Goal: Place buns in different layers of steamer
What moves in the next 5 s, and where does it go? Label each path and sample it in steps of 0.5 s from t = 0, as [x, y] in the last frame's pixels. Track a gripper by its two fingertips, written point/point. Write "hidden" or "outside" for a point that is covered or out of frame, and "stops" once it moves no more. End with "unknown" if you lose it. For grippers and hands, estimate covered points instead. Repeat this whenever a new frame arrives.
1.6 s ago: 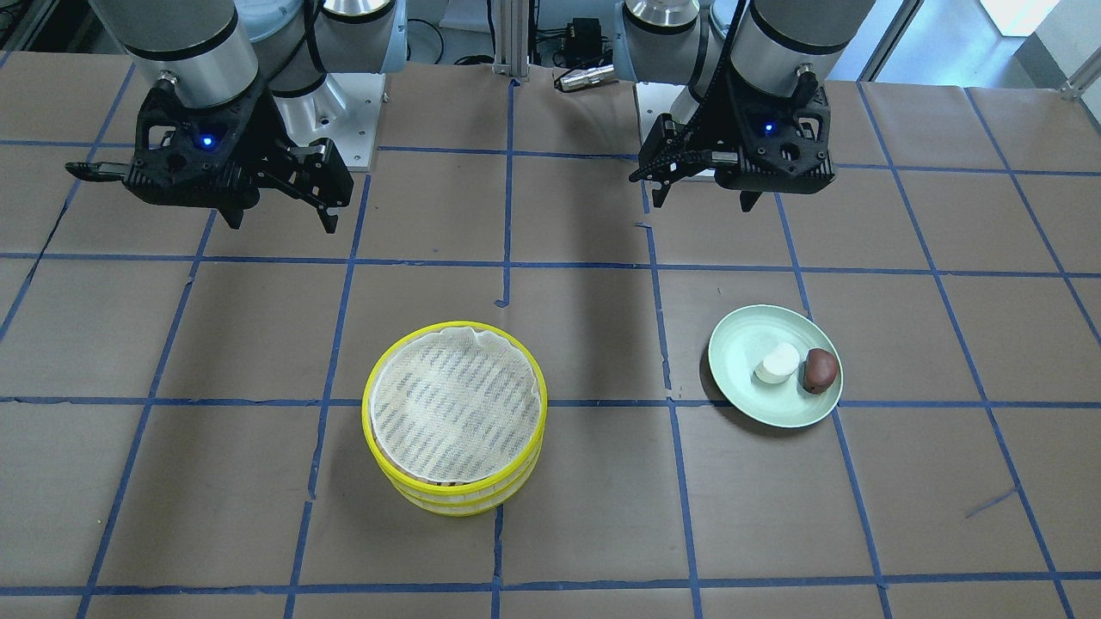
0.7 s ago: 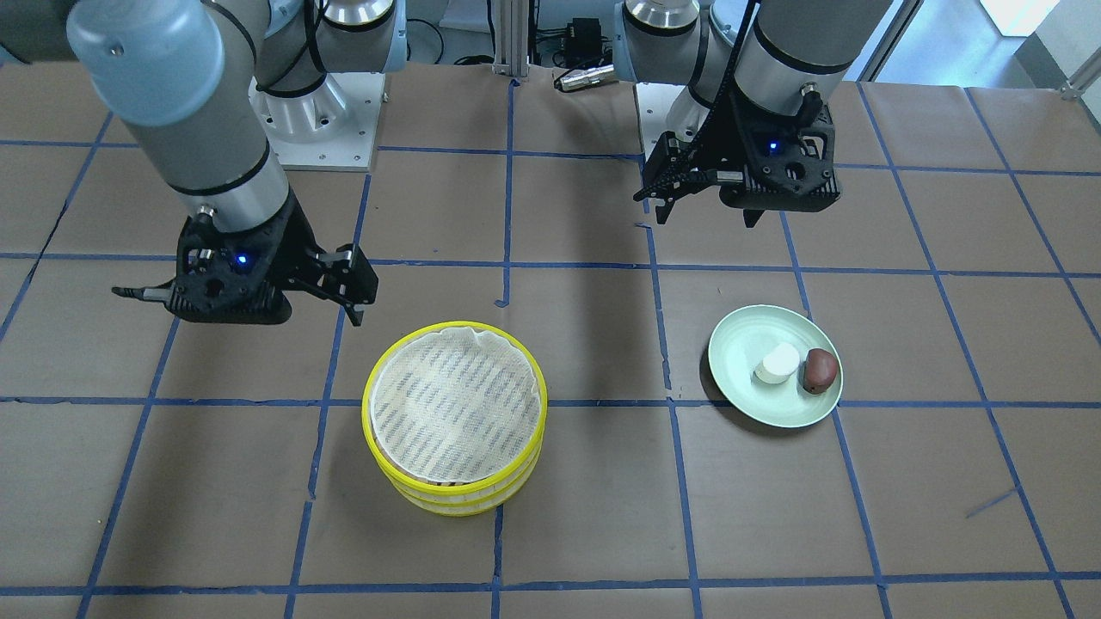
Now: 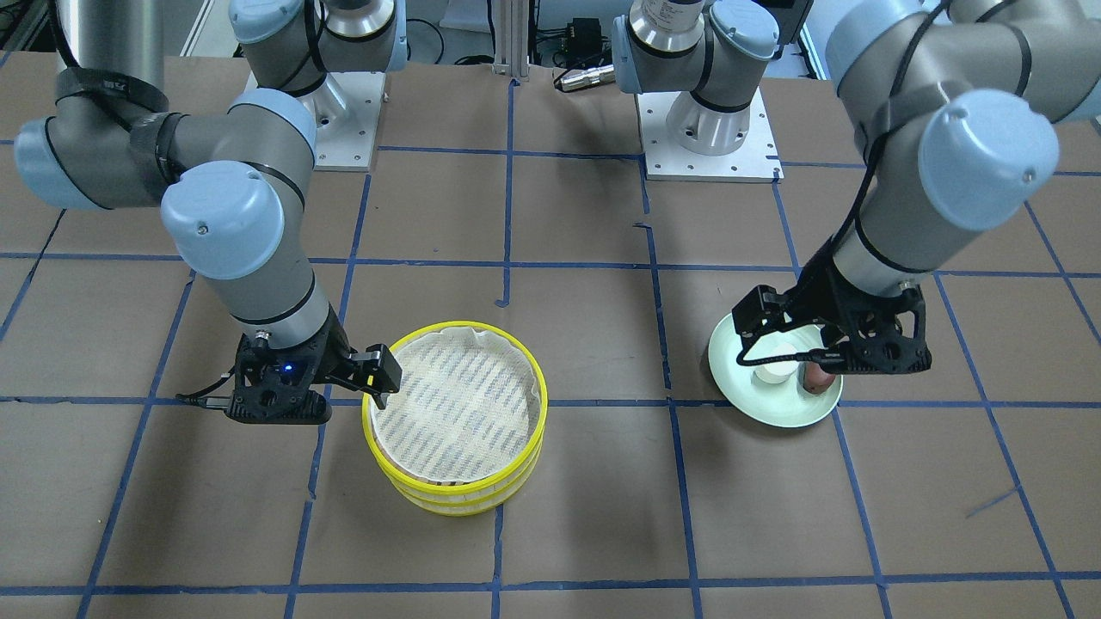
yellow steamer layer with white cloth liner: [454, 411] [457, 406] [460, 402] [461, 396] [413, 355] [366, 313] [320, 274] [291, 263] [262, 252] [222, 257] [189, 262]
white bun: [778, 363] hidden hidden hidden hidden hidden hidden hidden hidden hidden [675, 370]
robot's left gripper: [821, 336]/[747, 337] [830, 371]/[764, 370] [822, 372]/[758, 370] [823, 372]/[758, 370] [824, 372]/[759, 371] [842, 380]/[781, 377] [815, 370]/[759, 363] [788, 358]/[741, 350] [765, 354]/[754, 353] [741, 363]/[736, 362] [607, 359]/[602, 359]
robot's right gripper: [380, 399]/[307, 399] [398, 400]/[330, 401] [402, 399]/[340, 401] [381, 398]/[371, 399] [363, 399]/[356, 400] [301, 362]/[293, 362] [222, 269]/[213, 269] [209, 239]/[200, 239] [157, 237]/[149, 236] [117, 239]/[108, 238] [77, 240]/[69, 239]

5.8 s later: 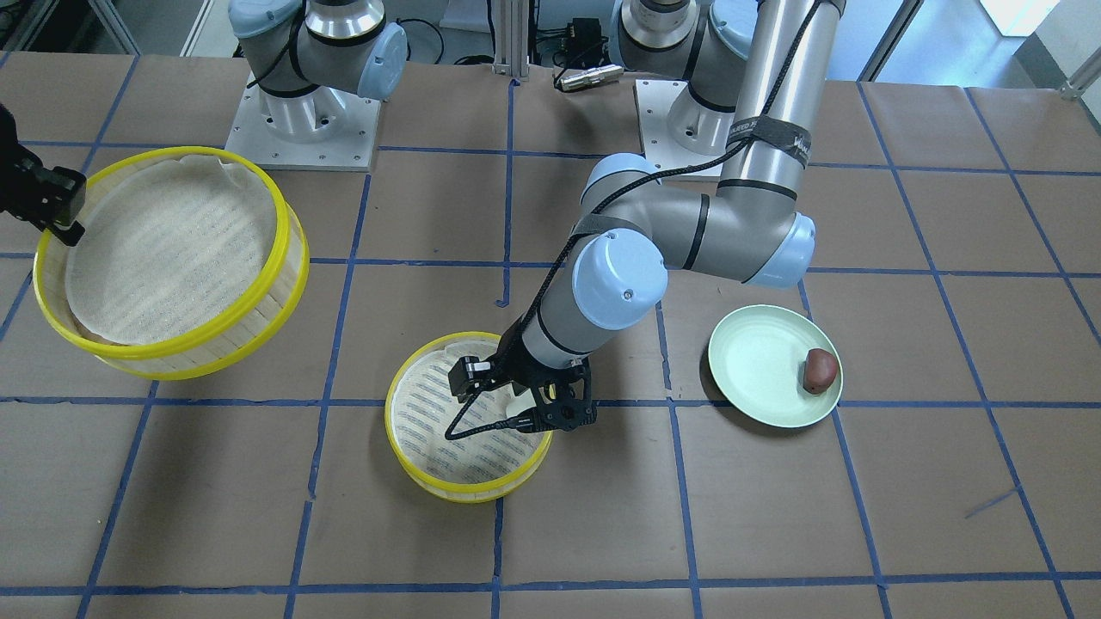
yellow steamer layer with white cloth liner: [172, 263] [177, 263] [273, 301] [418, 359] [456, 381] [461, 392] stops
robot's left gripper: [507, 390]/[467, 395] [579, 392]/[514, 400] [751, 409]/[688, 419] [838, 386]/[778, 387] [836, 374]/[778, 365] [840, 375]/[782, 361] [836, 382]/[780, 365] [832, 376]/[779, 358] [824, 370]/[788, 359] [816, 369]/[809, 367] [824, 375]/[819, 374]
robot's right gripper: [77, 239]/[68, 237] [84, 238]/[75, 236] [218, 259]/[210, 257] [349, 329]/[341, 327] [376, 359]/[369, 358] [381, 371]/[375, 369] stops

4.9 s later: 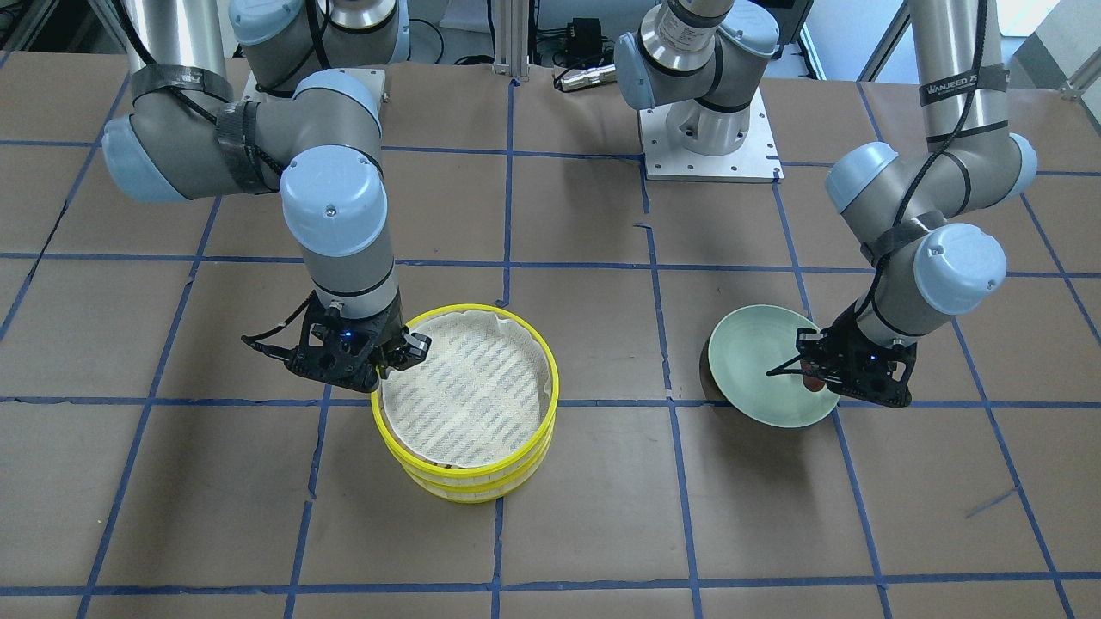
brown bun: [815, 373] [817, 370] [817, 369] [815, 368] [765, 363] [714, 359] [657, 353] [516, 339] [501, 362] [488, 386] [475, 403]
robot's left gripper: [824, 374]/[819, 373] [822, 368]/[816, 367] [821, 365]/[816, 364] [820, 364]/[815, 363] [822, 362]/[816, 362] [800, 361]/[794, 361] [660, 346]/[654, 346] [522, 334]/[516, 334] [500, 375]/[491, 376] [520, 374]/[466, 376] [526, 368]/[461, 369]
robot's right gripper: [385, 369]/[379, 367] [386, 368]/[380, 366] [388, 376]/[382, 374] [388, 374]/[381, 373] [391, 374]/[381, 372] [390, 375]/[323, 363] [255, 316]/[174, 304] [156, 261]/[71, 248] [173, 243]/[88, 234] [200, 239]/[113, 234] [204, 237]/[116, 234]

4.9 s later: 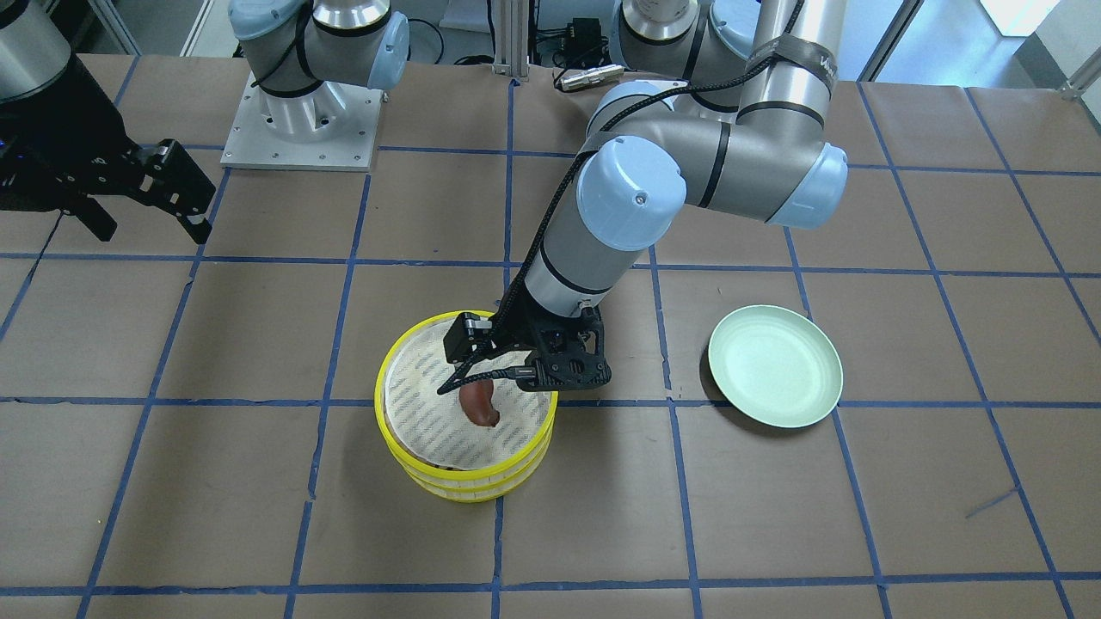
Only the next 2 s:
robot's left gripper: [526, 370]/[461, 372] [579, 356]/[507, 359] [728, 282]/[650, 279] [775, 210]/[693, 208] [769, 210]/[689, 208]
robot's right gripper: [203, 237]/[116, 234] [224, 236]/[136, 235] [298, 243]/[210, 243] [315, 246]/[226, 246] [316, 244]/[227, 245]

